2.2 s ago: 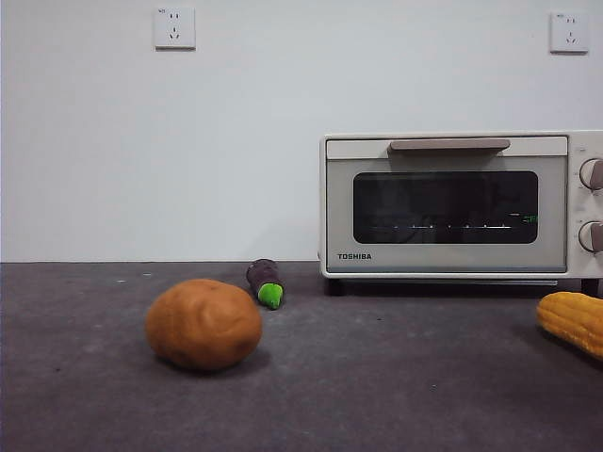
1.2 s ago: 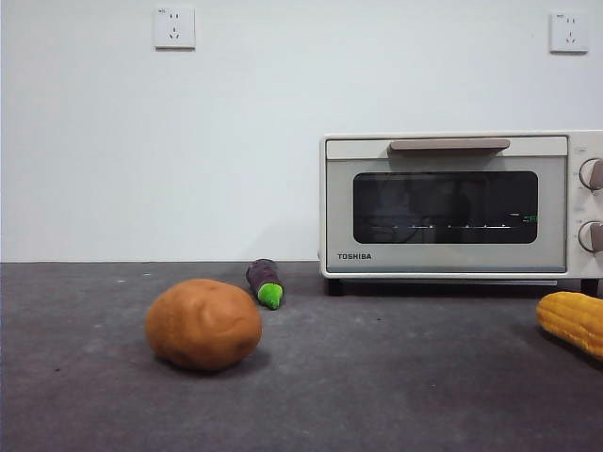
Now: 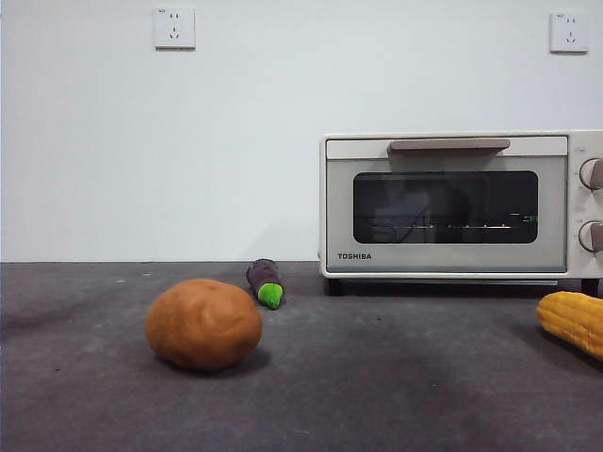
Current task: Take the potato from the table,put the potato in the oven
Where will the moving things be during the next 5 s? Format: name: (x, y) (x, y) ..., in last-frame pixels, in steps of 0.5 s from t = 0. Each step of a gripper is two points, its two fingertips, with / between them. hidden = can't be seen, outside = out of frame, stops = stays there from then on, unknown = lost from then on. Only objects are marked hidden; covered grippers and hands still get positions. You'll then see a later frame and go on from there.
left gripper: outside (104, 19)/(106, 16) (212, 36)/(214, 33) (302, 49)/(305, 46) (366, 94)/(369, 91) (400, 111)/(403, 107) (418, 122)/(422, 118) (413, 139)/(417, 135) (412, 139)/(416, 136) (414, 139)/(418, 136) (422, 140)/(426, 136)

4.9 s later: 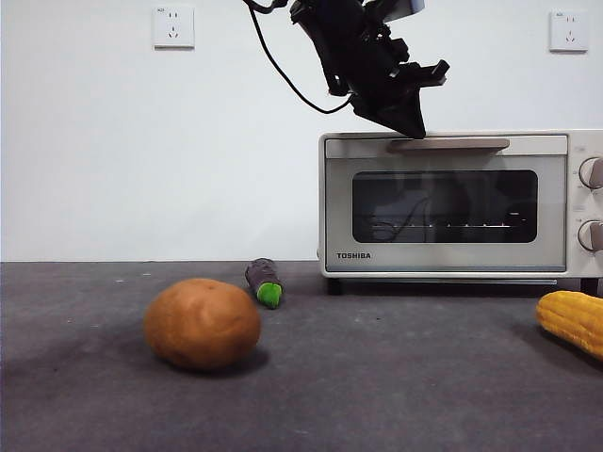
oven door with glass window: (447, 204) (447, 204) (447, 204) (449, 204) (454, 205) (464, 222) (468, 233) (470, 250) (471, 266) stops
left gripper: (421, 139)/(426, 136) (423, 140)/(427, 137) (425, 141)/(430, 137) (430, 143)/(434, 139) (444, 151)/(449, 146) (471, 200)/(478, 195) (452, 226)/(461, 221) (451, 236)/(459, 231) (457, 145)/(463, 140) outside outside

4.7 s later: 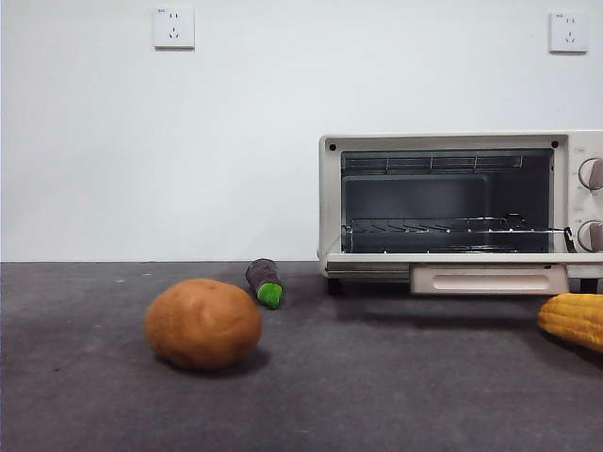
brown potato: (204, 324) (204, 324) (204, 324) (204, 324) (204, 324) (204, 324) (204, 324) (207, 327) (219, 264) (248, 181) (355, 80)
right gripper: outside outside (251, 0)/(343, 24) (175, 46)/(280, 104) (154, 199)/(267, 221) (146, 305)/(261, 303) (134, 331)/(255, 316) (156, 341)/(256, 319) (181, 276)/(267, 257) (212, 192)/(294, 173) (324, 89)/(401, 60)

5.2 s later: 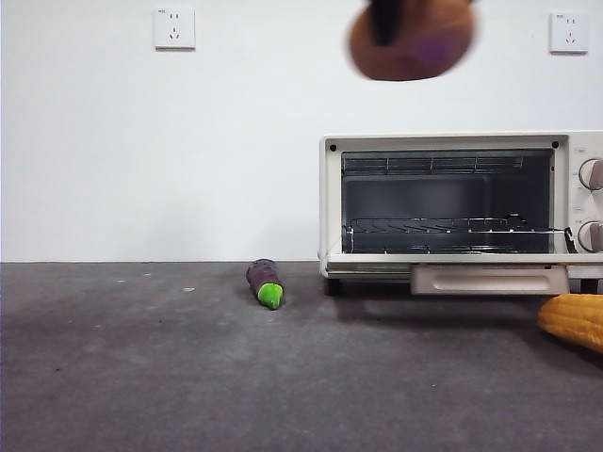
brown potato: (412, 36) (469, 123) (457, 154) (453, 178) (448, 190) (441, 195) (432, 201) (434, 205) stops
right gripper: (383, 44)/(458, 9) (436, 136)/(515, 116) (423, 164)/(497, 157) (423, 186)/(486, 184) (420, 196)/(476, 198) (414, 201)/(467, 203) (403, 200)/(472, 207) (414, 157)/(498, 164) outside outside outside

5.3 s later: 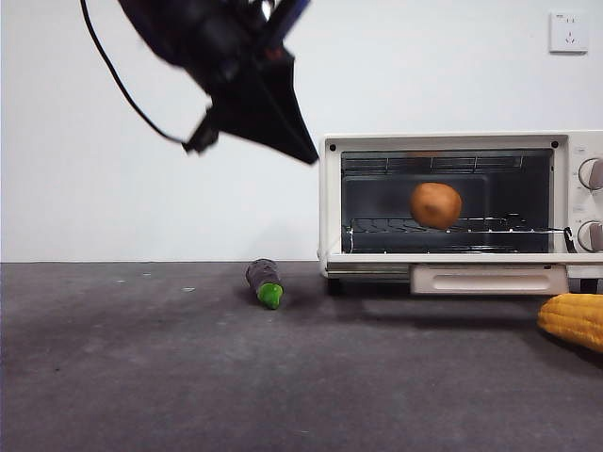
brown potato: (435, 205) (435, 205) (435, 205) (435, 205) (435, 203) (432, 198) (424, 199) (414, 204) stops
oven door with glass window: (471, 266) (471, 266) (471, 266) (471, 266) (471, 257) (466, 230) (456, 209) (447, 204) stops
left gripper: (313, 164)/(318, 158) (307, 249)/(312, 244) (317, 292)/(321, 288) (332, 300)/(336, 296) (344, 282)/(347, 278) (357, 241)/(359, 237) (367, 176)/(369, 172) (371, 100)/(373, 97) (350, 4)/(351, 0) outside outside

